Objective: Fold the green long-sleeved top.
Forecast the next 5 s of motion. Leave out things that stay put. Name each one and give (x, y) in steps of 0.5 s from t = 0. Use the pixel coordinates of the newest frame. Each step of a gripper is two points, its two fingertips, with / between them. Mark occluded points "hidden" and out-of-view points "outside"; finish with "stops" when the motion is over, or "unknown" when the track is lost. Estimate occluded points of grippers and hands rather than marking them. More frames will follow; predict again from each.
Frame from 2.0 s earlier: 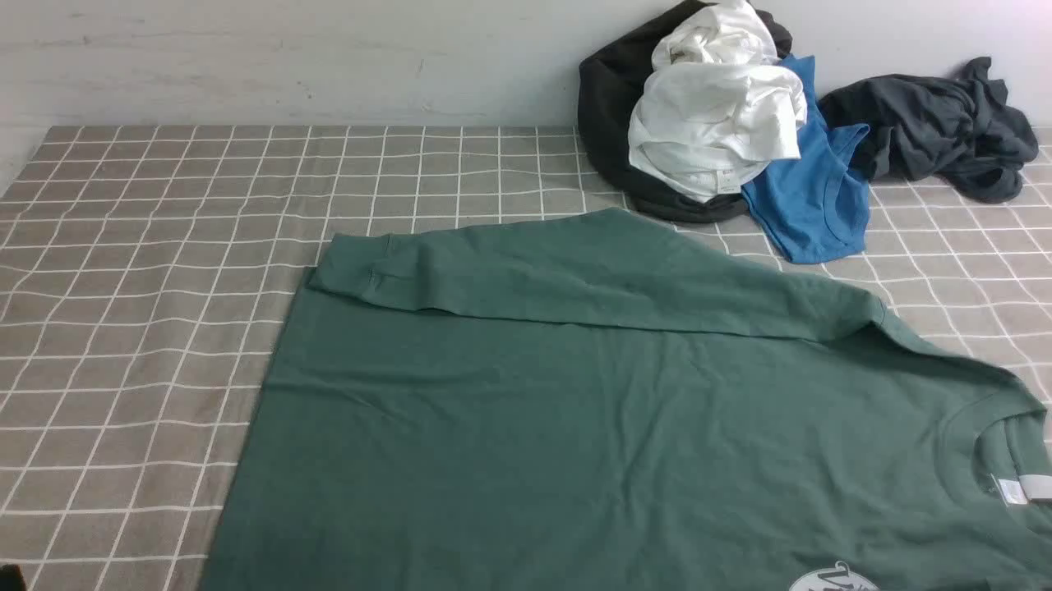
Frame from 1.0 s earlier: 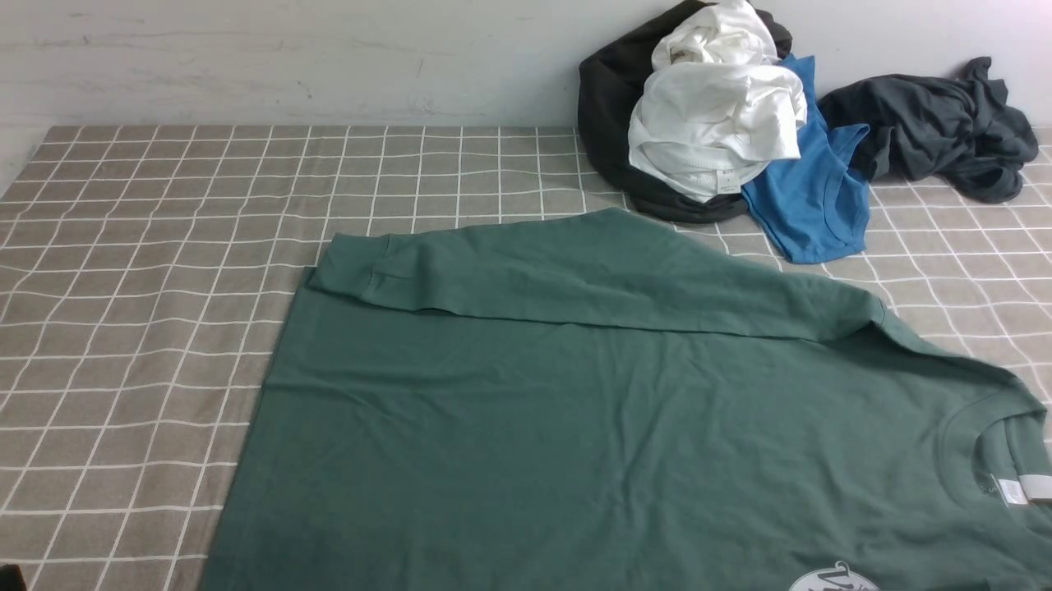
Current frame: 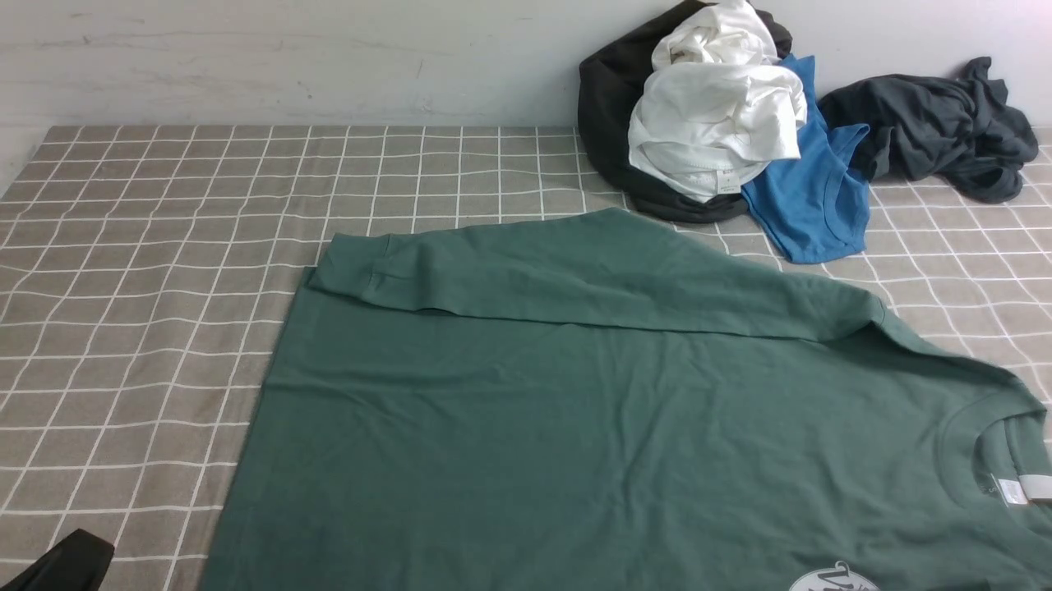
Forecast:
robot's left gripper: (91, 553)/(91, 553) (104, 531)/(104, 530) (87, 558)/(87, 558) outside outside outside (313, 441)/(315, 443) (316, 387)/(330, 399) (270, 306)/(319, 323) (330, 256)/(374, 262) (316, 268)/(360, 277)
robot's right gripper: outside outside outside outside (934, 559)/(935, 558) (934, 559)/(934, 558) (933, 541)/(934, 540) (924, 523)/(925, 522) (887, 508)/(888, 507) (873, 457)/(873, 457) (851, 468)/(852, 467)

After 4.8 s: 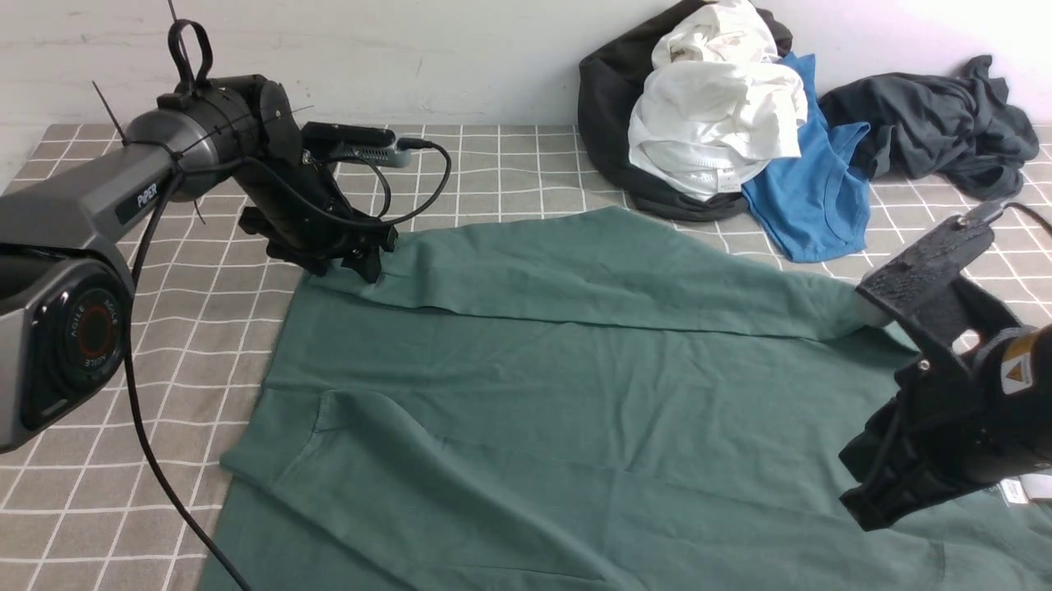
green long-sleeved top: (616, 433) (616, 433) (616, 433) (616, 439) (614, 448) stops
robot's left gripper: (332, 268)/(375, 275) (319, 276)/(363, 284) (340, 276)/(346, 277) (331, 241)/(335, 242) (233, 422)/(237, 422) (193, 519)/(248, 531) outside outside outside outside outside
robot's right gripper: (856, 461)/(857, 461) (848, 468)/(849, 468) (848, 468)/(849, 467) (856, 472)/(856, 471) (894, 523)/(895, 522) outside outside outside outside outside outside

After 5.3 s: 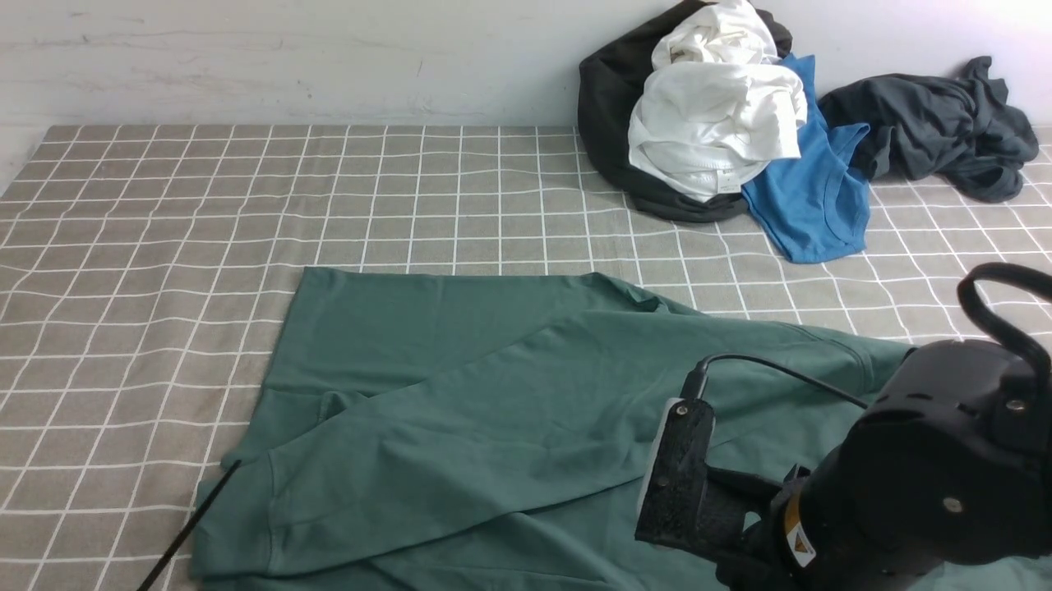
green long-sleeved top: (612, 455) (612, 455) (612, 455) (597, 427) (573, 381) (570, 368) (580, 376) (581, 378) (580, 377) (589, 367) (602, 348)
robot's left gripper: outside outside outside (244, 511)/(245, 514) (261, 270)/(262, 273) (301, 243)/(302, 244) (266, 216)/(298, 240) (409, 303)/(410, 303) (417, 311)/(417, 311) (350, 187)/(350, 187) outside
robot's right gripper: outside outside outside (737, 526)/(738, 517) (688, 278)/(690, 272) (649, 244)/(652, 237) (759, 190)/(802, 160) (983, 393)/(1047, 391) (959, 412)/(1014, 414) outside (759, 156)/(771, 151)

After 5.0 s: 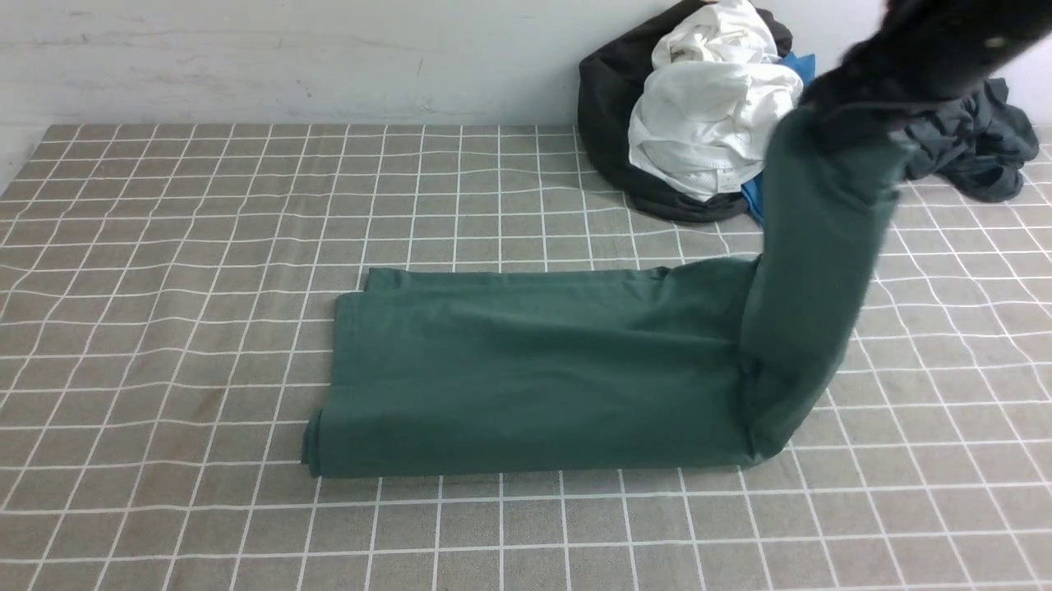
green long-sleeved top: (608, 346) (542, 364) (524, 371) stops
robot's left gripper: outside outside outside (42, 132)/(42, 132) (36, 147)/(36, 148) outside outside stops
robot's right gripper: (800, 147)/(812, 142) (428, 280)/(438, 275) (358, 242)/(412, 224) (396, 408)/(440, 379) (380, 341)/(426, 302) (624, 358)/(643, 338) (955, 366)/(955, 366) outside (1017, 390)/(1017, 390) outside outside

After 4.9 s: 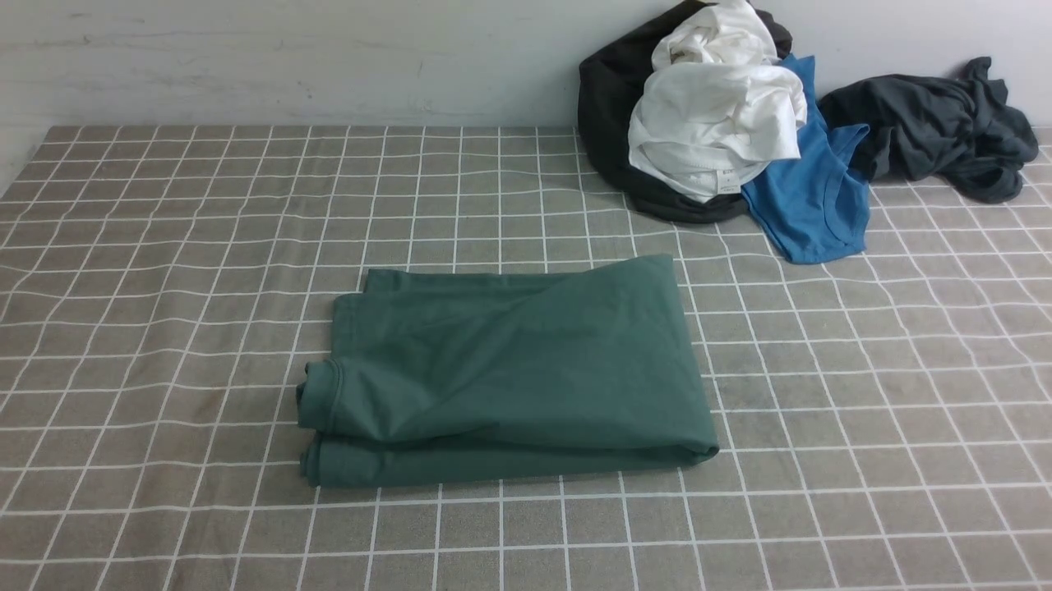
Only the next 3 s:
robot's left gripper: outside outside outside (12, 567)/(12, 567) (25, 589)/(25, 589) stops

